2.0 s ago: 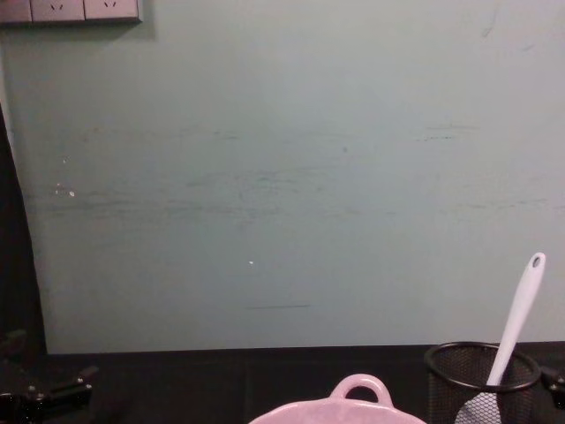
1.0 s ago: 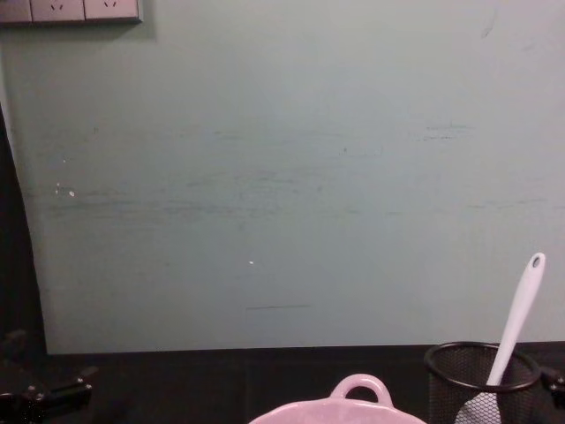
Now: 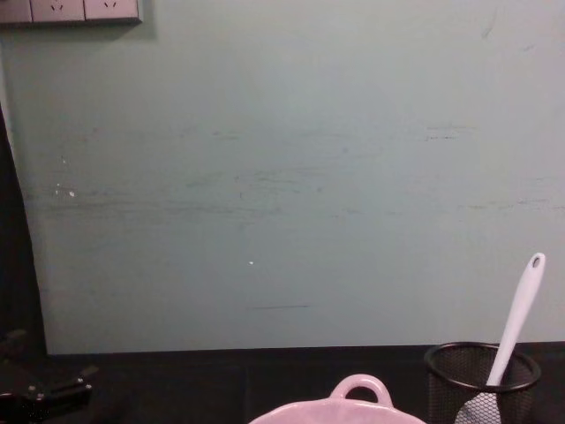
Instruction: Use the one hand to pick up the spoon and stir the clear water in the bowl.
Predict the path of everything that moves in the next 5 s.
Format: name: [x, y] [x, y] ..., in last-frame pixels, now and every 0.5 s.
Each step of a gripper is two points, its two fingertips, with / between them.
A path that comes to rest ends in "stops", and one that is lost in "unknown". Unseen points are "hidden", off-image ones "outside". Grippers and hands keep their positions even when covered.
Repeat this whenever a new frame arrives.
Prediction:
white silicone spatula: [500, 365] [500, 365] [500, 365] [500, 365] [500, 365] [497, 361] [498, 344] [498, 285] [488, 227] [465, 230] [441, 234]
robot's right gripper: outside outside [534, 297]/outside [517, 281]/[554, 318] [503, 274]/[532, 305] [507, 277]/[521, 291] [521, 264]/[527, 267] [511, 194]/[517, 194] [500, 129]/[506, 129] stops

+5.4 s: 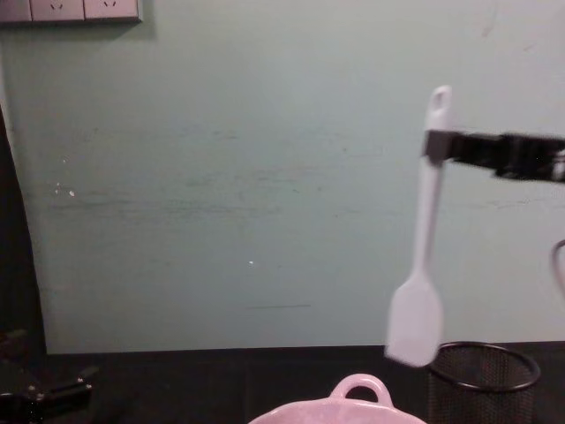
white silicone spatula: [423, 237] [371, 311] [322, 372] [301, 367] [358, 352] [345, 376] [296, 384] [320, 370] [368, 359] [335, 391] [294, 386]
robot's right gripper: [433, 142]/[439, 141] [353, 235]/[360, 233] [320, 280]/[327, 276] [297, 284]/[304, 280] [354, 272]/[360, 268] [339, 293]/[346, 288] [293, 298]/[300, 293] [318, 289]/[325, 285] [366, 277]/[373, 274] [332, 301]/[339, 296] [293, 297]/[301, 292]

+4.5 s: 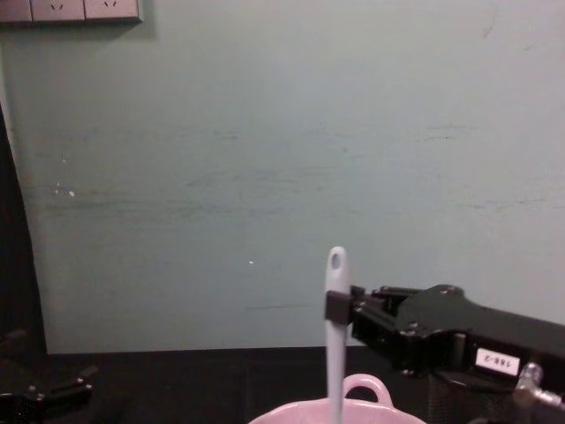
white silicone spatula: [335, 391] [294, 386] [319, 377] [365, 368] [332, 397] [304, 390] [326, 367] [371, 355] [352, 388] [298, 392] [317, 371]
robot's right gripper: [332, 301]/[339, 296] [293, 297]/[301, 292] [320, 293]/[327, 290] [367, 286]/[374, 282] [333, 308]/[340, 302] [293, 305]/[301, 299] [324, 287]/[332, 284] [372, 273]/[380, 270] [347, 298]/[354, 293] [295, 302]/[303, 296] [316, 289]/[324, 286]

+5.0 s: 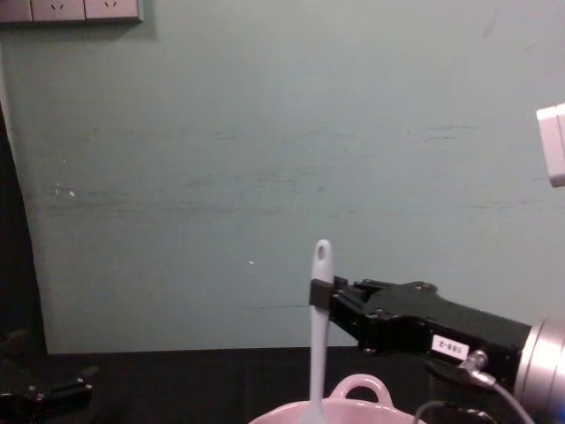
white silicone spatula: [317, 371] [357, 365] [329, 390] [293, 392] [335, 372] [364, 368] [315, 392] [293, 394] [337, 369] [340, 382] [306, 372]
robot's right gripper: [316, 289]/[324, 286] [364, 280]/[371, 276] [321, 305]/[329, 298] [280, 303]/[288, 298] [333, 280]/[340, 277] [357, 282]/[364, 277] [308, 312]/[315, 305] [272, 303]/[280, 298] [340, 283]/[347, 280] [355, 290]/[363, 285] [286, 297]/[294, 291]

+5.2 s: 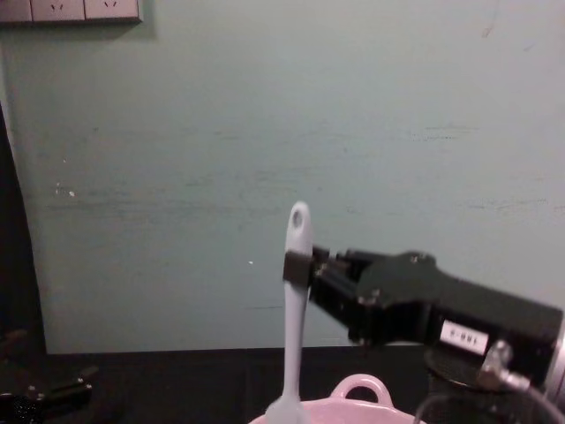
white silicone spatula: [292, 355] [335, 241] [448, 192] [474, 258] [477, 318] [482, 345] [488, 358] [492, 363] stops
robot's right gripper: [290, 264]/[299, 259] [340, 150]/[348, 146] [452, 107]/[459, 105] [476, 174]/[482, 173] [482, 230]/[488, 232] [489, 263]/[494, 265] [494, 278]/[505, 283] [495, 303]/[524, 315] [521, 296]/[562, 305] [562, 325]/outside outside

